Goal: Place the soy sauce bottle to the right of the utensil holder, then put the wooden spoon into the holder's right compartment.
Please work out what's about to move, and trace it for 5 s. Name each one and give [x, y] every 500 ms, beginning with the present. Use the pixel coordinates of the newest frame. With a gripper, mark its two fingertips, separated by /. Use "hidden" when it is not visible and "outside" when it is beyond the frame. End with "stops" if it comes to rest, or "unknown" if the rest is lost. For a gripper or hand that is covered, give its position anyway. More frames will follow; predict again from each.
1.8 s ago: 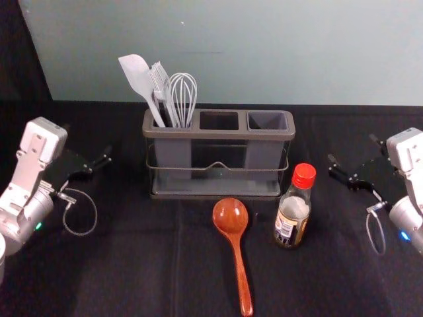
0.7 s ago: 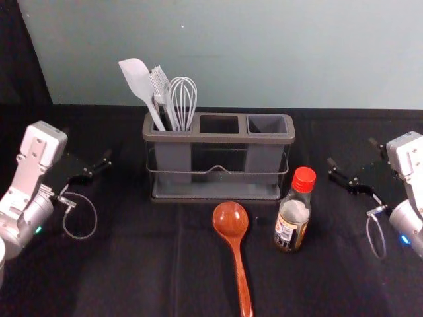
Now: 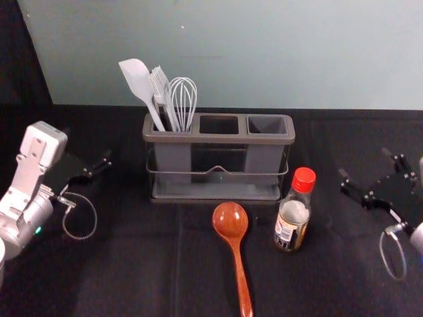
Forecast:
soy sauce bottle with red cap: [294, 211] [294, 211] [294, 211] [294, 211] [294, 211] [295, 210] [296, 210] [297, 209] [319, 198] [327, 183] [322, 169]
robot's right gripper: [342, 170]/[381, 150] [348, 195]/[388, 172] [324, 205]/[361, 180] [291, 197]/[327, 171] [276, 185]/[311, 160] [273, 182]/[308, 156] [281, 175]/[304, 159] [291, 171]/[305, 161] [315, 160]/[328, 150] [324, 146]/[337, 136] [317, 130]/[330, 121]

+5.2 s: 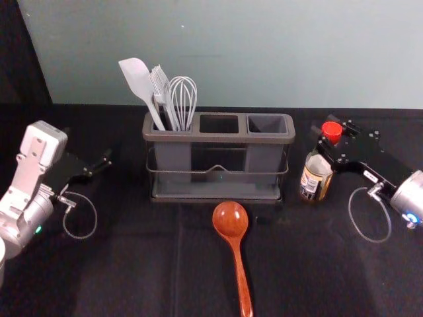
soy sauce bottle with red cap: [319, 164] [314, 159] [309, 155] [307, 156] stops
robot's right gripper: [314, 128]/[327, 119] [308, 121]/[321, 113] [303, 119]/[316, 111] [301, 117]/[315, 108] [300, 111]/[331, 93] [312, 121]/[348, 101] [307, 153]/[344, 126] [272, 199]/[307, 170] [258, 218]/[293, 188] [259, 218]/[294, 188] [251, 238]/[282, 211]

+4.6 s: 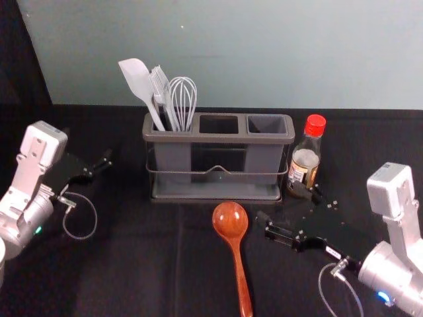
wooden spoon: [235, 246] [235, 246] [235, 246] [235, 246] [235, 246] [235, 246] [235, 246] [235, 246] [236, 246] [240, 249] [244, 252]
robot's right gripper: [260, 215]/[294, 186] [248, 244]/[280, 217] [231, 253]/[266, 227] [219, 249]/[255, 226] [216, 239]/[252, 218] [212, 233]/[247, 212] [208, 229]/[243, 209] [206, 229]/[241, 209] [205, 229]/[240, 209] [210, 227]/[239, 211] [211, 229]/[241, 212]

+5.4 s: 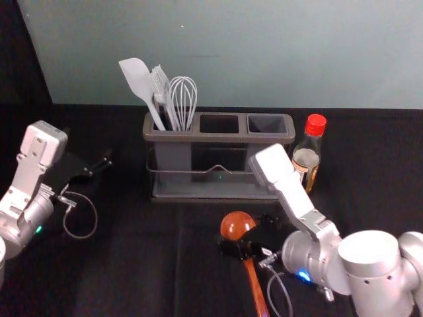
wooden spoon: [247, 255] [277, 266] [301, 252] [309, 227] [312, 219] [315, 210] [321, 187] [333, 142] [345, 96] [323, 69] [299, 52]
robot's right gripper: [217, 241]/[246, 221] [249, 262]/[277, 239] [267, 237]/[297, 211] [278, 199]/[312, 173] [280, 197]/[314, 172] [279, 198]/[314, 173] [295, 147]/[337, 120] [338, 86]/[397, 56] [317, 70]/[369, 33] [296, 46]/[342, 9] [275, 27]/outside

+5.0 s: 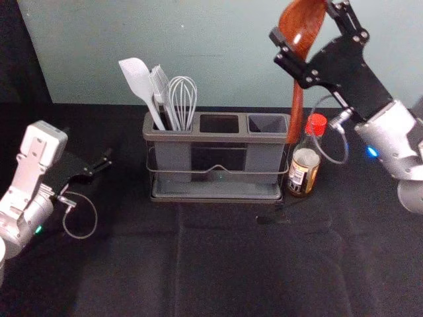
wooden spoon: [299, 52] [281, 46] [270, 42] [265, 50] [265, 63] [267, 83] [269, 106] [272, 123] [278, 119] stops
robot's right gripper: [275, 27]/outside [255, 19]/outside [245, 15]/outside [241, 22]/outside [244, 41]/[282, 15] [244, 60]/[281, 35] [248, 74]/[284, 49] [250, 82]/[293, 53] [259, 67]/[306, 37] [275, 102]/[326, 72] [315, 136]/[368, 111]

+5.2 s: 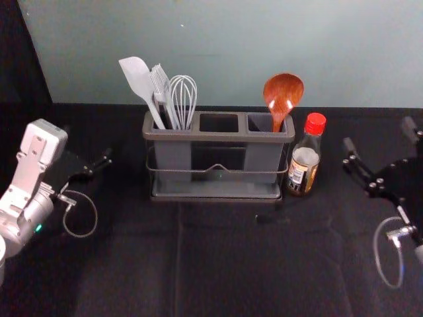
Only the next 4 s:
robot's right gripper: [346, 142]/[402, 121] [369, 166]/[420, 149] [352, 164]/[395, 146] [340, 139]/[381, 119] [333, 136]/[374, 117] [330, 137]/[370, 118] stops

